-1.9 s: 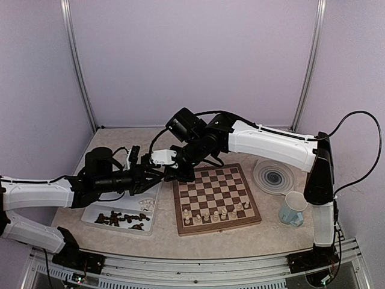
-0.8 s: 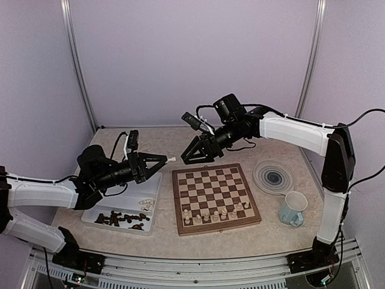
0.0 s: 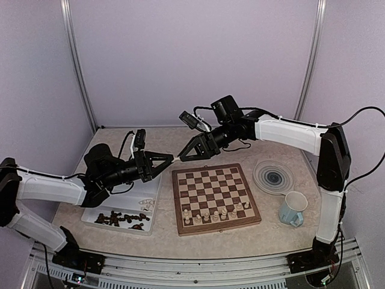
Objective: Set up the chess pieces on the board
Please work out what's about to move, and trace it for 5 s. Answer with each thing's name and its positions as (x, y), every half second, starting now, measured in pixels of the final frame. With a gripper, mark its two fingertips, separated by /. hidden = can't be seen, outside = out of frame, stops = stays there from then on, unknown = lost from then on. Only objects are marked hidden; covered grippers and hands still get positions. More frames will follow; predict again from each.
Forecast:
white chess rook: (176, 159) (176, 159) (212, 170) (248, 198) (250, 206) (249, 211) hidden hidden hidden hidden hidden
robot's left gripper: (172, 159)/(172, 158) (173, 159)/(173, 157) (163, 162)/(167, 158) (145, 161)/(150, 156) (144, 162)/(149, 158) (144, 163)/(149, 158) (143, 164)/(148, 159) (143, 166)/(148, 161) (143, 166)/(148, 161) (143, 168)/(148, 163) (142, 169)/(147, 164)
robot's right gripper: (182, 159)/(180, 158) (179, 160)/(179, 159) (207, 164)/(207, 162) (251, 196)/(251, 193) (256, 206)/(255, 204) (253, 210)/(252, 207) (254, 211)/(252, 207) (253, 212)/(251, 207) (252, 212)/(250, 208) (250, 212)/(249, 209) (249, 213)/(246, 208)

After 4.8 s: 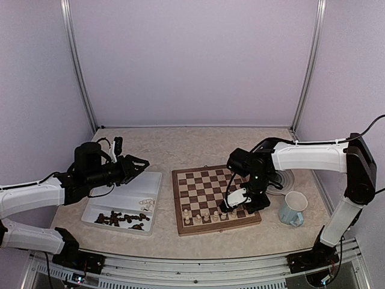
white chess pawn: (143, 202) (143, 202) (143, 202) hidden hidden hidden hidden (172, 175) (174, 176) (179, 170) (197, 169)
white chess knight: (149, 201) (149, 201) (149, 201) hidden hidden hidden hidden (172, 182) stops
robot's left gripper: (143, 168)/(148, 163) (135, 178)/(142, 173) (138, 196)/(146, 197) (139, 200)/(145, 202) (146, 203)/(149, 205) (144, 195)/(147, 197) (161, 189)/(163, 191) (171, 189)/(173, 191) stops
robot's right gripper: (250, 213)/(248, 209) (245, 205)/(242, 199) (249, 192)/(247, 186) (249, 194)/(248, 187) (248, 194)/(247, 188) (232, 185)/(231, 179) (193, 164)/(192, 160) (173, 172)/(171, 167) (172, 173)/(171, 170) (172, 172)/(172, 171) (201, 155)/(201, 154)

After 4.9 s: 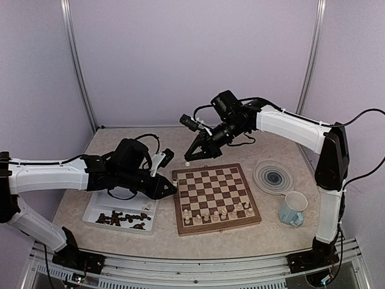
white chess pawn: (187, 163) (225, 187) (233, 196) (230, 203) (229, 207) stops
white chess knight: (175, 183) (171, 177) (170, 175) (170, 175) (169, 176) (169, 176) (170, 176) (179, 186) (186, 195) hidden hidden
robot's left gripper: (173, 190)/(176, 191) (170, 184)/(172, 185) (169, 182)/(171, 183) (169, 182)/(171, 183) (168, 183)/(171, 183) (168, 183)/(171, 184) (169, 184)/(172, 185) (180, 193)/(182, 193) (185, 202)/(187, 202) (187, 207)/(188, 208) (185, 207)/(186, 207)
robot's right gripper: (187, 159)/(187, 158) (225, 184)/(225, 182) (233, 196)/(233, 194) (229, 201)/(229, 200) (227, 205)/(227, 204) (228, 207)/(227, 204) (227, 203)/(226, 198) (206, 182)/(204, 171) (194, 192)/(188, 178) (194, 204)/(186, 192) (191, 203)/(187, 198)

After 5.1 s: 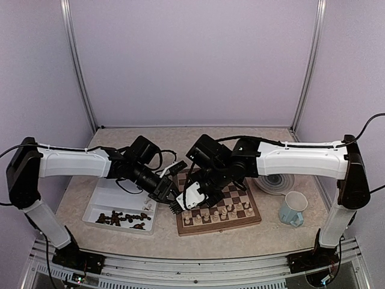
white chess knight: hidden hidden (200, 154) (201, 154) (203, 152) (218, 158) (233, 166) hidden hidden hidden hidden
robot's left gripper: (182, 204)/(185, 203) (174, 170)/(179, 171) (186, 152)/(194, 155) (193, 153)/(197, 154) (197, 154)/(199, 154) (209, 145)/(210, 145) (240, 179)/(241, 181) (243, 202)/(244, 204) (240, 209)/(241, 211) stops
robot's right gripper: (192, 203)/(189, 197) (202, 179)/(201, 175) (205, 159)/(204, 157) (205, 158)/(204, 157) (205, 158)/(204, 157) (238, 147)/(237, 141) (269, 153)/(275, 145) stops

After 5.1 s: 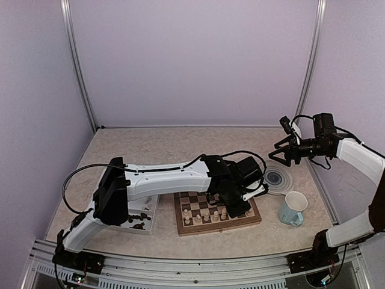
robot's left gripper: (240, 210)/(241, 213) (239, 210)/(241, 214) (240, 211)/(243, 217) (230, 186)/(237, 195) (152, 183)/(160, 186) (147, 193)/(153, 195) (143, 200)/(149, 202) (146, 201)/(149, 202) (147, 192)/(149, 193) (179, 184)/(180, 185) (189, 194)/(190, 194)
robot's right gripper: (270, 155)/(275, 146) (270, 156)/(275, 146) (270, 156)/(275, 146) (270, 154)/(275, 144) (244, 158)/(246, 146) (234, 166)/(235, 154) (234, 167)/(236, 155) (234, 168)/(235, 156) (229, 163)/(228, 151) (198, 186)/(192, 167) (190, 197)/(183, 180)

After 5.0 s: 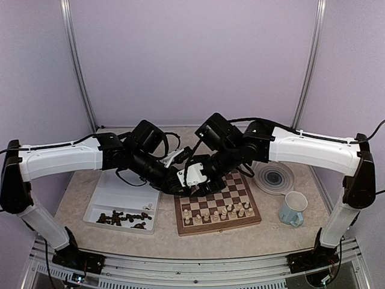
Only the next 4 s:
robot's left gripper: (189, 194)/(190, 194) (190, 193)/(191, 193) (184, 186)/(189, 187) (190, 155)/(197, 158) (203, 152)/(209, 155) (206, 152)/(207, 153) (202, 160)/(204, 161) (196, 198)/(197, 200) (198, 206)/(200, 207)
robot's right gripper: (191, 197)/(183, 181) (195, 197)/(191, 189) (195, 195)/(194, 191) (206, 167)/(206, 164) (205, 166)/(204, 164) (205, 165)/(203, 161) (245, 167)/(245, 156) (257, 165)/(260, 153) (257, 165)/(260, 153)

